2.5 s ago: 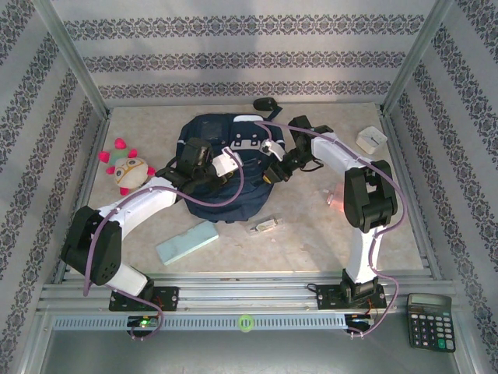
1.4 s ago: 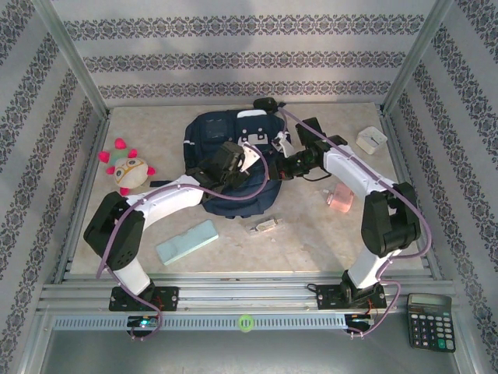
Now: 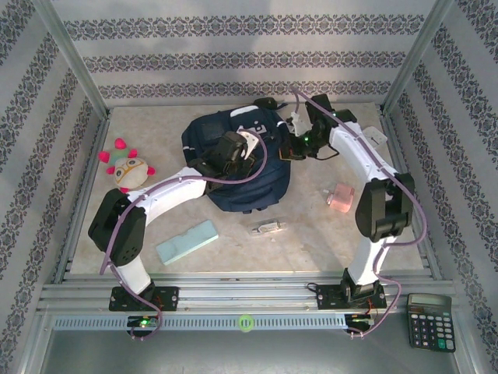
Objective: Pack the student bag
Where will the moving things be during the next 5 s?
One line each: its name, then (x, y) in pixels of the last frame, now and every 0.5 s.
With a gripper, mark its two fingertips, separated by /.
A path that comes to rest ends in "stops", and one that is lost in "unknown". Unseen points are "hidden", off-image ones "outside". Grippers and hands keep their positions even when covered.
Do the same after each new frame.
left gripper: (251, 165)/(249, 169) (249, 171)/(247, 175) (247, 177)/(245, 181) (247, 175)/(244, 179) stops
right gripper: (280, 152)/(280, 156) (274, 165)/(275, 169) (268, 178)/(269, 182) (273, 185)/(273, 189) (272, 177)/(272, 181) (270, 175)/(271, 179) (269, 174)/(270, 178) (267, 176)/(267, 180) (266, 180)/(267, 184) stops

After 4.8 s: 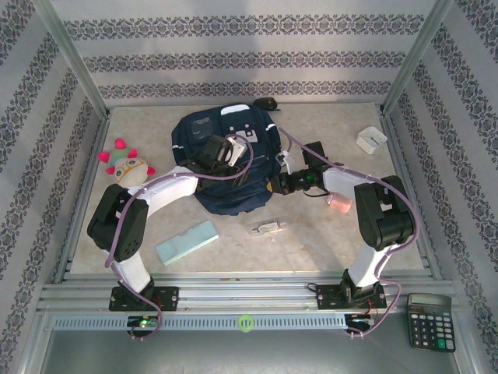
navy blue backpack: (228, 158) (228, 157) (235, 154) (236, 154) (236, 154) (237, 154) (239, 150) (245, 145) (253, 148) stops
left gripper: (246, 175)/(244, 179) (241, 169)/(239, 173) (259, 161)/(257, 165) (259, 161)/(257, 164) (247, 170)/(244, 173) (242, 187)/(238, 190) (237, 172)/(234, 175) (251, 157)/(249, 161) (258, 162)/(255, 165) (229, 169)/(225, 172) (225, 165)/(222, 167)
right gripper: (268, 185)/(268, 189) (262, 180)/(263, 184) (261, 183)/(262, 187) (261, 183)/(262, 187) (266, 182)/(267, 186) (269, 181)/(270, 185) (274, 173)/(275, 177) (266, 166)/(267, 170) (272, 176)/(273, 180) (277, 177)/(278, 181) (279, 176)/(280, 180)

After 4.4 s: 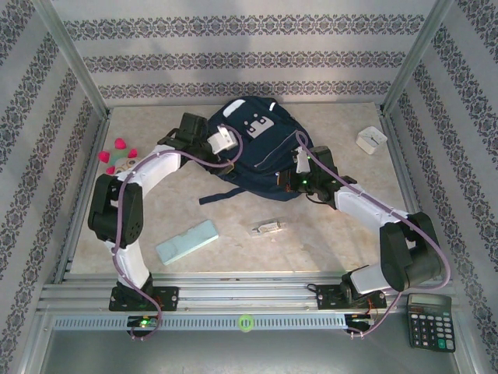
navy blue backpack: (257, 149) (255, 148) (252, 148) (258, 153) (261, 155) (257, 155) (254, 154) (251, 153) (247, 155) (242, 157) (237, 159)
left gripper: (230, 170)/(226, 173) (226, 165)/(222, 168) (227, 164)/(223, 167) (240, 173)/(237, 176) (234, 175)/(231, 178) (221, 169)/(219, 173) (215, 164)/(214, 167) (209, 158)/(209, 162) (208, 159)/(208, 163) (209, 162)/(209, 166) (209, 165)/(209, 169)
right gripper: (277, 178)/(278, 182) (279, 177)/(280, 181) (279, 171)/(280, 175) (269, 172)/(269, 176) (258, 177)/(258, 180) (264, 171)/(264, 175) (280, 161)/(278, 165) (295, 151)/(293, 155) (291, 154)/(289, 158) (282, 160)/(280, 165) (273, 166)/(272, 171)

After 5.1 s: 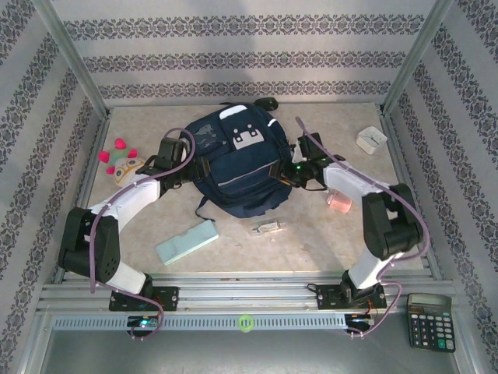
navy blue backpack: (237, 160) (229, 161) (229, 161) (229, 161) (229, 161) (229, 161) (229, 161) (229, 161) (229, 161) (227, 154) (233, 158)
small pink bottle: (341, 197) (341, 197) (341, 197) (341, 197) (340, 196) (339, 196) (341, 195) (342, 194) (340, 194) (339, 193) (313, 181)
left gripper: (209, 165)/(209, 169) (211, 173)/(211, 177) (227, 201)/(224, 204) (222, 212)/(219, 215) (226, 209)/(223, 212) (229, 206)/(226, 210) (230, 205)/(228, 208) (232, 204)/(229, 207) (242, 195)/(238, 198) (240, 177)/(237, 180) (238, 155)/(235, 158)
right gripper: (272, 168)/(270, 172) (254, 180)/(253, 184) (291, 170)/(291, 176) (321, 186)/(333, 197) (322, 188)/(343, 201) (323, 191)/(353, 205) (324, 192)/(354, 205) (326, 193)/(354, 206) (322, 194)/(345, 208) (319, 193)/(343, 207) (299, 183)/(319, 200)

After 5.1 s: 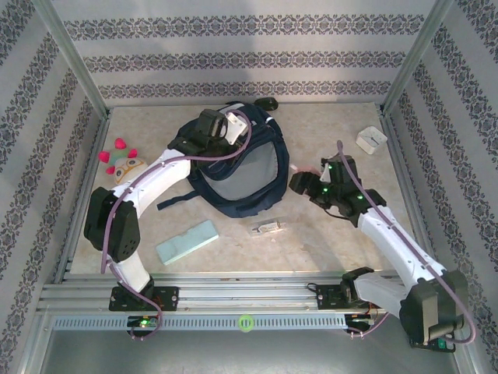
small pink bottle: (307, 178) (268, 173) (246, 172) (237, 175) (240, 164) (243, 154) (246, 146) stops
right gripper: (294, 181)/(314, 198) (256, 169)/(275, 188) (239, 167)/(256, 188) (235, 172)/(251, 195) (234, 172)/(248, 193) (232, 172)/(246, 192) (228, 176)/(241, 196) (211, 192)/(222, 220) (195, 209)/(203, 245) (190, 217)/(199, 251) (189, 223)/(198, 253)

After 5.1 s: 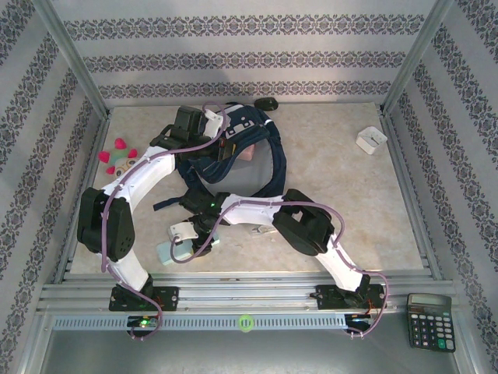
light blue pencil case: (188, 244) (224, 222) (254, 201) (262, 179) (247, 171) (242, 176) (242, 176) hidden hidden hidden hidden
left gripper: (234, 149)/(233, 153) (234, 147)/(233, 151) (235, 145)/(233, 149) (236, 141)/(235, 145) (237, 139)/(235, 143) (239, 144)/(237, 148) (230, 155)/(230, 159) (205, 161)/(205, 165) (198, 172)/(196, 176) (195, 177)/(193, 180) (194, 180)/(191, 183)
right gripper: (189, 224)/(198, 253) (228, 206)/(228, 234) (261, 188)/(255, 214) (270, 168)/(265, 194) (262, 158)/(256, 185) (259, 174)/(258, 197) (250, 198)/(257, 211) (248, 200)/(254, 210) (260, 200)/(264, 207) (267, 196)/(270, 202) (273, 191)/(274, 196)

